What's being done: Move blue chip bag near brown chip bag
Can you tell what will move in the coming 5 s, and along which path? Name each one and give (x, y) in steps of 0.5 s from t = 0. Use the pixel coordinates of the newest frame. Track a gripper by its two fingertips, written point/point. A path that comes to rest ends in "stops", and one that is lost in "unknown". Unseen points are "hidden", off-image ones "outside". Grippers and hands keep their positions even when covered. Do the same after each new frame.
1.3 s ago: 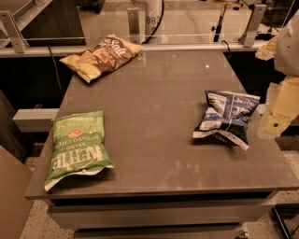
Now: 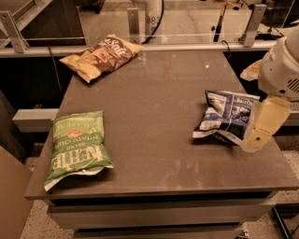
blue chip bag: (227, 118) (227, 118) (226, 120) (225, 123) (226, 112) (226, 93) (216, 76) (197, 59) (166, 42) (140, 40) (127, 40)
robot gripper: (242, 77)/(247, 149) (231, 90)/(238, 154) (222, 103)/(229, 151) (218, 113)/(223, 141) (223, 107)/(225, 118) (222, 87)/(223, 97) (213, 71)/(214, 80) (196, 55)/(196, 64) (167, 40)/(169, 48) (143, 37)/(145, 45) (132, 36)/(133, 45)

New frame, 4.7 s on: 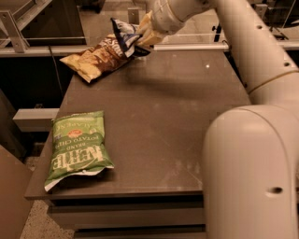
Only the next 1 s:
blue chip bag: (131, 39) (128, 41) (129, 46)

